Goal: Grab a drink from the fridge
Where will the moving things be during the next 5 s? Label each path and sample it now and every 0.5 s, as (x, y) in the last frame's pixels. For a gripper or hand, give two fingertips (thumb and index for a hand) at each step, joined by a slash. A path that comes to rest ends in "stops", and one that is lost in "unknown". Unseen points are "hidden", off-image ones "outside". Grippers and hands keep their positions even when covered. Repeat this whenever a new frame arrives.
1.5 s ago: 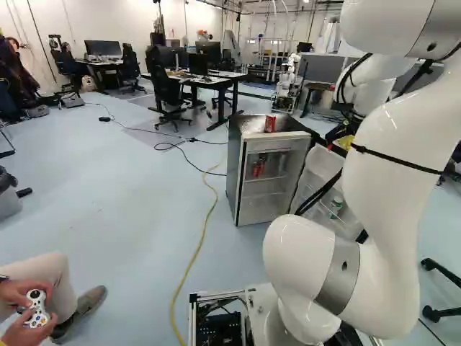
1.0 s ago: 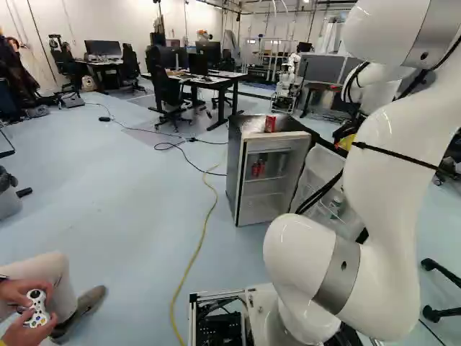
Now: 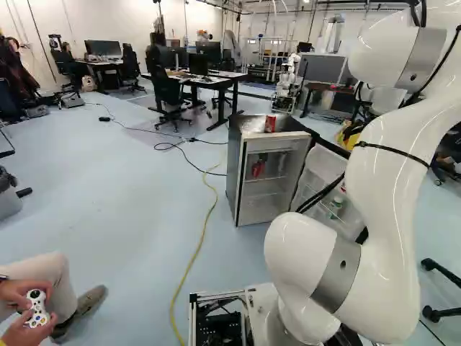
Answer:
black mini fridge door: (336, 197) (336, 197) (336, 197) (336, 197) (336, 197) (336, 197) (335, 198) (335, 198) (333, 199) (328, 200) (322, 202)
robot's right gripper: (346, 145)/(379, 154) (349, 145)/(380, 156) (354, 145)/(383, 159) (354, 147)/(383, 162) (351, 153)/(379, 168) (351, 155)/(378, 169) (349, 155)/(376, 170) (345, 156)/(373, 171) (342, 157)/(370, 171) (339, 157)/(367, 172) (335, 158)/(362, 172)

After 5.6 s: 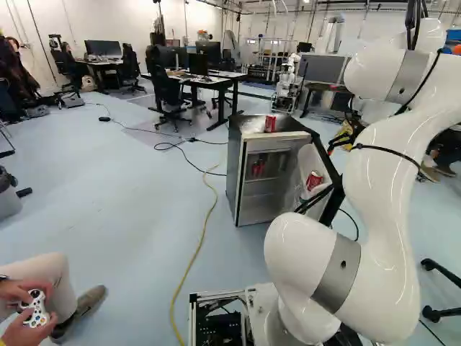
black mini fridge door: (313, 203) (306, 202) (298, 201) (291, 200) (286, 198) (282, 196) (279, 194) (277, 193) (276, 191) (276, 189) (275, 187)
robot's right gripper: (329, 158)/(356, 172) (323, 159)/(351, 173) (317, 159)/(345, 173) (311, 159)/(338, 173) (304, 160)/(332, 173) (297, 160)/(325, 172) (290, 160)/(317, 171) (282, 159)/(310, 170) (275, 159)/(302, 169) (268, 158)/(295, 166) (262, 156)/(289, 164)

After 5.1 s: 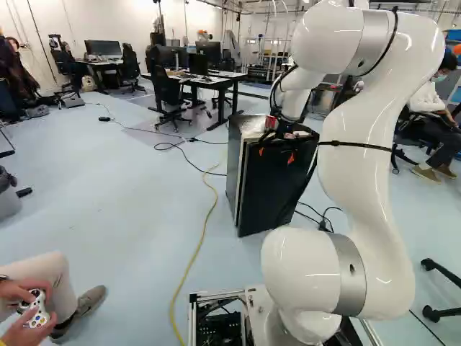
hand on the left: (35, 299)/(48, 299) (35, 300)/(48, 299) (35, 300)/(48, 299) (35, 300)/(48, 299) (35, 300)/(48, 299) (31, 302)/(48, 299) (28, 305)/(48, 298) (26, 305)/(48, 298) (28, 304)/(48, 298) (31, 302)/(48, 298) (33, 301)/(48, 298)
robot's right gripper: (261, 156)/(287, 163) (257, 155)/(283, 162) (257, 153)/(283, 160) (257, 152)/(283, 159) (258, 150)/(283, 157) (258, 149)/(283, 155) (258, 151)/(283, 158) (258, 154)/(284, 161) (259, 148)/(285, 155) (260, 139)/(286, 145) (263, 125)/(289, 131)

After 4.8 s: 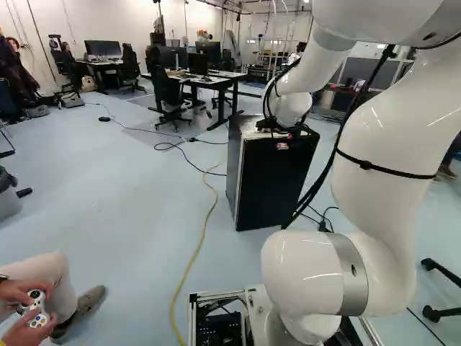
hand on the right: (40, 309)/(54, 314) (40, 309)/(54, 314) (36, 308)/(54, 314) (36, 308)/(54, 314) (35, 309)/(54, 313) (35, 309)/(54, 313) (38, 308)/(55, 314) (38, 310)/(55, 314) (36, 320)/(55, 314) (38, 318)/(55, 314) (41, 316)/(55, 314)
robot's right gripper: (261, 131)/(288, 137) (264, 120)/(290, 125) (266, 114)/(291, 119) (261, 118)/(287, 120) (258, 123)/(282, 124) (256, 127)/(280, 129) (256, 126)/(280, 127) (257, 123)/(281, 124) (260, 122)/(277, 123) (264, 122)/(272, 122) (265, 116)/(273, 116)

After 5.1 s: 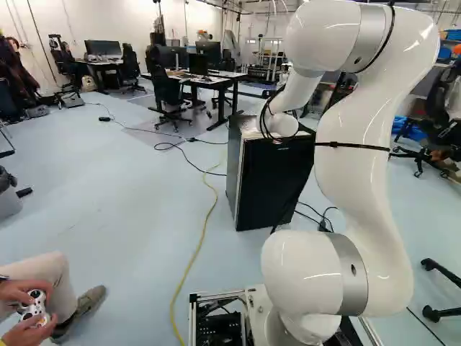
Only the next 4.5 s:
hand on the left: (34, 300)/(49, 298) (40, 299)/(50, 293) (43, 309)/(52, 297) (43, 309)/(53, 296) (43, 310)/(53, 297) (38, 310)/(49, 297) outside outside outside outside
hand on the right: (41, 316)/(55, 314) (45, 311)/(61, 322) (48, 316)/(49, 322) (27, 334)/(26, 340) (53, 337)/(52, 344) (33, 319)/(51, 308) outside outside outside outside
robot's right gripper: (265, 114)/(274, 115) (265, 113)/(274, 114) (263, 114)/(272, 115) (260, 117)/(269, 117) (255, 123)/(265, 124) (251, 134)/(261, 134) (249, 145)/(259, 145) (248, 152)/(258, 151) stops

